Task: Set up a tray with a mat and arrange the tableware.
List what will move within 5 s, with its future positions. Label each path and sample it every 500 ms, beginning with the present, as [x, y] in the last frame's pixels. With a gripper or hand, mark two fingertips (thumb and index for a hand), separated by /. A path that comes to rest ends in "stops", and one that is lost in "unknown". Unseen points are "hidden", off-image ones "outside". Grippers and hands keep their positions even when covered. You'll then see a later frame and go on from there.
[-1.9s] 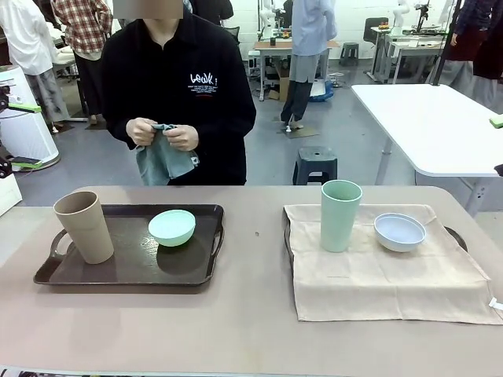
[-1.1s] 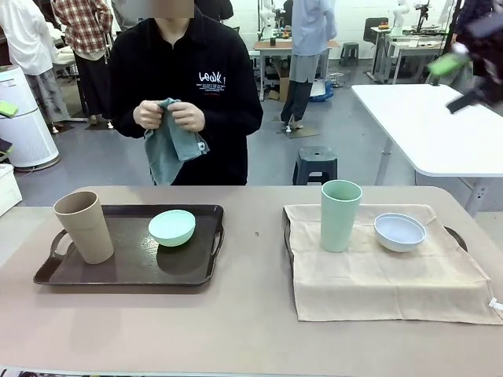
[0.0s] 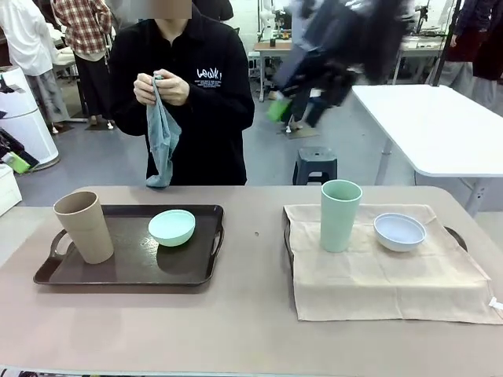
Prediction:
teal cloth mat: [162, 134] [165, 136] [163, 135] [160, 127] [163, 125] [162, 129] [155, 141] [163, 140] [159, 135] [159, 131] [159, 127]
hand on the left: [154, 78]/[155, 85] [155, 79]/[156, 87] [144, 80]/[149, 89] [115, 82]/[113, 90] [106, 70]/[101, 78] [113, 58]/[115, 67] [138, 60]/[142, 70] [149, 68]/[153, 78] [150, 77]/[149, 84] [142, 80]/[143, 88] [132, 81]/[136, 90]
hand on the right: [155, 73]/[156, 82] [159, 78]/[159, 85] [166, 77]/[167, 83] outside outside outside [155, 75]/[154, 82] [159, 76]/[159, 83] [164, 76]/[161, 83] [178, 72]/[175, 79] [194, 67]/[191, 75]
robot's left gripper: [26, 170]/[36, 167] [13, 167]/[34, 160] outside/[19, 168] outside/[5, 197] outside/[18, 194] [17, 220]/[42, 195] [21, 223]/[48, 199] [45, 233]/[69, 210] [52, 231]/[74, 208] [59, 232]/[82, 210] [67, 236]/[91, 215]
robot's right gripper: [308, 125]/[273, 118] [280, 128]/[246, 125] [237, 150]/[196, 157] [227, 151]/[186, 160] [229, 161]/[190, 166] [223, 194]/[186, 202] [218, 199]/[181, 207] [210, 214]/[174, 222] [207, 214]/[173, 224] [208, 217]/[175, 227] [209, 213]/[177, 222]

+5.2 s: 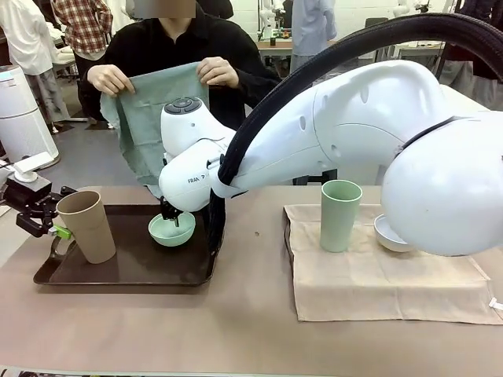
tall brown cup: [87, 226] [91, 226] [94, 225] [96, 225] [90, 219] [76, 202] [61, 182] [43, 157] [46, 163] stops
mint green bowl: [172, 228] [172, 228] [172, 228] [171, 226] [164, 218] [150, 204] [142, 189] [152, 174] stops
teal cloth mat: [159, 126] [171, 123] [173, 111] [164, 95] [164, 107] [167, 129] [166, 151] [150, 173] [134, 208] [130, 237] [129, 262]
hand on the left: [128, 82]/[134, 91] [122, 87]/[129, 98] [102, 65]/[108, 75] [88, 34]/[95, 45] [91, 49]/[101, 64] [96, 80]/[105, 95] [96, 112]/[105, 128] [73, 154]/[83, 169] [28, 215]/[51, 221] [10, 241]/[15, 252] [24, 261]/[11, 276]
hand on the right: [200, 64]/[197, 73] [219, 63]/[214, 70] [228, 49]/[224, 55] [225, 30]/[220, 37] [223, 35]/[218, 46] outside outside [213, 159]/[221, 170] [206, 211]/[201, 220] [196, 237]/[193, 249] [192, 247]/[196, 263]
robot's left gripper: [69, 237]/[93, 216] [78, 238]/[103, 218] [92, 237]/[108, 224] [91, 237]/[109, 223] [97, 234]/[106, 227] [83, 235]/[107, 217] [49, 193]/[78, 171] [36, 178]/[67, 153] [39, 182]/[70, 158] stops
robot's right gripper: [210, 214]/[178, 223] [209, 215]/[177, 223] [194, 221]/[187, 222] [196, 224]/[187, 226] [192, 220]/[190, 220] [187, 220]/[185, 220] [169, 181]/[166, 181] [180, 171]/[177, 172] stops

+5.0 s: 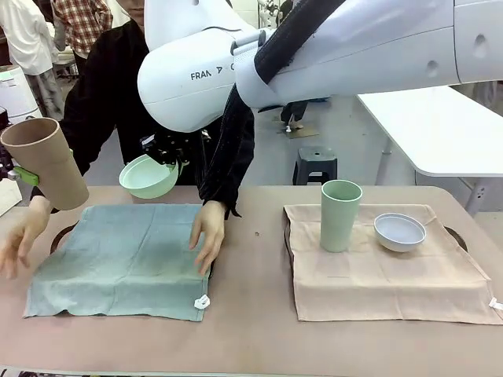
tall brown cup: [46, 163] [46, 163] [46, 163] [47, 164] [49, 165] [55, 168] [81, 186] [90, 193] [98, 204] [107, 208] [110, 212]
mint green bowl: [149, 176] [149, 176] [149, 176] [152, 178] [156, 180] [163, 183] [171, 198] [174, 205] [175, 216] [180, 222] [182, 224]
hand on the left: [24, 261]/[11, 276] [77, 212]/[66, 227] [96, 198]/[101, 200] [122, 181]/[124, 185] [152, 161]/[147, 171] [157, 164]/[153, 174] [166, 171]/[164, 179] [181, 172]/[180, 179] outside outside outside
hand on the right: [192, 247]/[196, 263] [218, 211]/[221, 224] [223, 198]/[226, 207] [209, 186]/[209, 193] [191, 173]/[188, 179] [195, 176]/[191, 183] outside outside outside outside outside
robot's left gripper: [39, 181]/[70, 157] [39, 181]/[70, 157] [39, 181]/[70, 157] [39, 181]/[70, 157] [42, 184]/[73, 160] [47, 186]/[77, 162] [80, 204]/[101, 182] [86, 210]/[106, 189] [91, 218]/[110, 198] [104, 223]/[121, 203] [104, 227]/[123, 204]
robot's right gripper: [177, 172]/[174, 173] [177, 172]/[174, 173] [177, 172]/[174, 173] [177, 172]/[174, 173] [183, 176]/[180, 177] [188, 180]/[185, 181] [197, 196]/[194, 197] [196, 204]/[194, 204] [195, 213]/[193, 214] [199, 218]/[197, 219] [210, 217]/[188, 222]

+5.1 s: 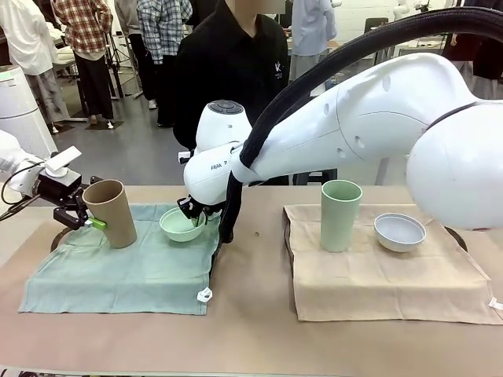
hand on the left: outside [296, 171]/[297, 178] [299, 174]/[298, 180] [301, 175]/[300, 182] [299, 172]/[298, 181] [296, 170]/[295, 180] [300, 171]/[299, 180] [302, 172]/[301, 181] [295, 174]/[294, 182] [285, 176]/[282, 182] [275, 179]/[270, 182]
robot's left gripper: [104, 228]/[123, 205] [98, 223]/[118, 202] [97, 224]/[115, 207] [68, 225]/[87, 209] [51, 194]/[51, 176] [97, 200]/[79, 191] [74, 209]/[55, 194] [82, 215]/[64, 201] [84, 214]/[65, 200] [81, 171]/[81, 178] [72, 150]/[75, 170]
robot's right gripper: [212, 218]/[186, 223] [209, 209]/[185, 214] [211, 193]/[178, 199] [219, 183]/[184, 188] [249, 175]/[209, 181] [280, 178]/[234, 184] [305, 179]/[254, 186] [302, 182]/[253, 188] [299, 180]/[250, 186] [350, 163]/[303, 140] [344, 147]/[314, 107]

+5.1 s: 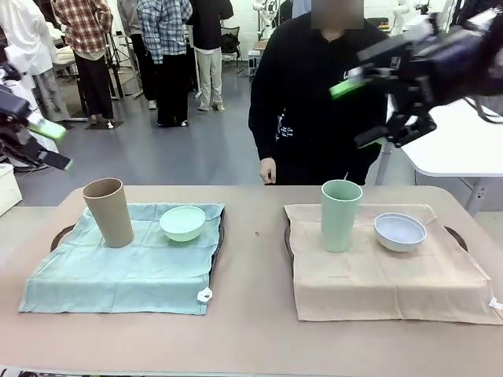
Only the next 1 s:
robot's left gripper: [62, 137]/[68, 165] [52, 135]/[60, 168] [7, 131]/[31, 177]
robot's right gripper: [358, 143]/[338, 97] [383, 153]/[381, 102] [444, 163]/[471, 102]

